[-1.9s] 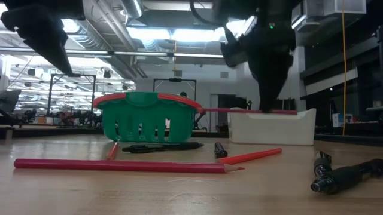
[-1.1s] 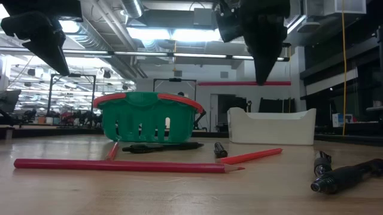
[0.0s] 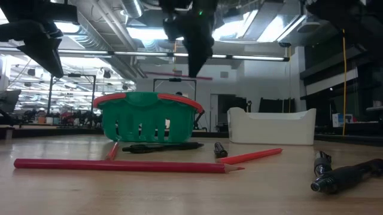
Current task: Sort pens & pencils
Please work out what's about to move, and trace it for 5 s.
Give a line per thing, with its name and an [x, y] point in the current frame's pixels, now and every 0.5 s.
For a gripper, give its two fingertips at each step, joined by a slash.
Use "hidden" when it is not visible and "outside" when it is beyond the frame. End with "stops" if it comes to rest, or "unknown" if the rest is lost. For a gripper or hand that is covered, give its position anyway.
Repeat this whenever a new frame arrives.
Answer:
dark red pencil: [178, 75] [171, 82] [159, 81] [155, 90] [156, 107] [157, 123] [155, 130] [152, 134] [150, 137] stops
robot's left gripper: [62, 77]/[60, 78] [63, 76]/[61, 77] [63, 76]/[62, 77] [63, 76]/[62, 77] [63, 76]/[62, 77] [63, 76]/[62, 77] [63, 76]/[62, 77] [65, 75]/[64, 77] [72, 78]/[70, 78] [72, 109]/[68, 109] [79, 102]/[72, 101]
robot's right gripper: [192, 78]/[193, 79] [184, 84]/[185, 84] [168, 80]/[169, 80] [165, 100]/[166, 100] [166, 104]/[166, 104] [168, 114]/[168, 114] [165, 113]/[166, 114] [163, 95]/[165, 96] [208, 59]/[209, 62] [215, 43]/[214, 45] [216, 10]/[218, 10]

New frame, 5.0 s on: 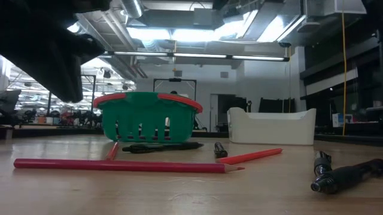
orange-red pencil: [113, 152] [113, 152] [113, 152] [113, 152] [113, 152] [113, 152] [113, 152] [113, 152] [113, 152] [117, 152] [122, 151]
robot's left gripper: [79, 102]/[72, 101] [115, 124]/[108, 124] [124, 122]/[120, 121] [101, 130]/[93, 131] [112, 134]/[104, 136] [101, 142]/[92, 144] [114, 140]/[106, 142] [120, 139]/[112, 142] [117, 141]/[109, 144] [117, 143]/[109, 146] [118, 151]/[109, 154]
robot's right gripper: [216, 10]/[218, 10] [222, 0]/[224, 2] [222, 1]/[224, 2] [224, 2]/[225, 3] [224, 2]/[225, 3] [223, 3]/[225, 3] [224, 8]/[226, 8] [221, 7]/[223, 7] [219, 6]/[221, 6] [219, 5]/[221, 6] [216, 4]/[218, 4]

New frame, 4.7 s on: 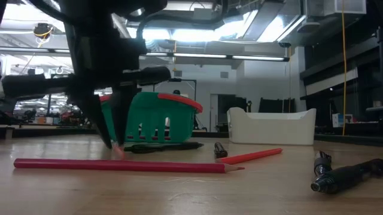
orange-red pencil: [119, 152] [122, 151] [120, 151] [113, 153] [106, 151] [106, 144] [111, 126] [126, 96] [139, 78] [152, 81] [155, 103]
robot's left gripper: [120, 148]/[111, 150] [117, 152]/[108, 155] [109, 154]/[106, 155] [98, 157]/[96, 158] [94, 148]/[92, 149] [99, 143]/[96, 144] [103, 128]/[101, 129] [116, 98]/[115, 98] [138, 69]/[137, 70] [156, 80]/[156, 80] [152, 105]/[152, 105]
robot's right gripper: [218, 5]/[220, 6] [215, 4]/[218, 4] [214, 3]/[216, 3] [211, 1]/[213, 2] stops

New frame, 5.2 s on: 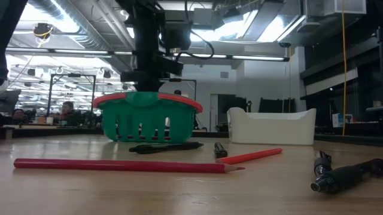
orange-red pencil: [154, 115] [156, 118] [151, 137] stops
robot's left gripper: [153, 111]/[152, 111] [155, 112]/[154, 113] [152, 109]/[151, 109] [141, 72]/[139, 72] [123, 55]/[120, 54] [113, 51]/[108, 50] [102, 118]/[95, 118] [101, 113]/[95, 110] [103, 136]/[97, 134] [103, 138]/[97, 137] [108, 138]/[101, 136]

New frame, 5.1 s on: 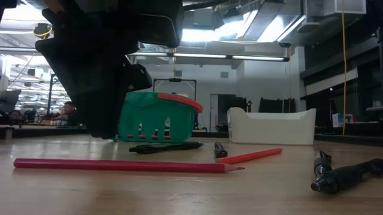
dark red pencil: [128, 166] [124, 165] [125, 165] [126, 165] [122, 162] [108, 150] [122, 152] stops
robot's left gripper: [108, 138]/[101, 136] [97, 170]/[89, 170] [96, 173]/[88, 173] [95, 173]/[94, 173] [92, 173]/[91, 173] [81, 141]/[81, 141] [101, 80]/[101, 80] [98, 103]/[96, 102] [99, 131]/[96, 131] [103, 142]/[100, 143] [99, 149]/[96, 150]

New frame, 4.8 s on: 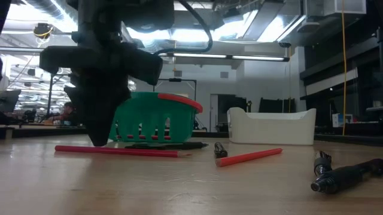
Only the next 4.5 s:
dark red pencil: [122, 152] [122, 152] [121, 152] [121, 152] [121, 152] [121, 152] [123, 152] [127, 153] [111, 152] [100, 151]
robot's left gripper: [102, 146]/[99, 147] [100, 149]/[97, 150] [100, 149]/[97, 149] [100, 132]/[97, 131] [99, 133]/[95, 132] [97, 148]/[93, 148] [99, 152]/[96, 152] [93, 163]/[89, 163] [78, 163]/[73, 164] [73, 166]/[68, 166]

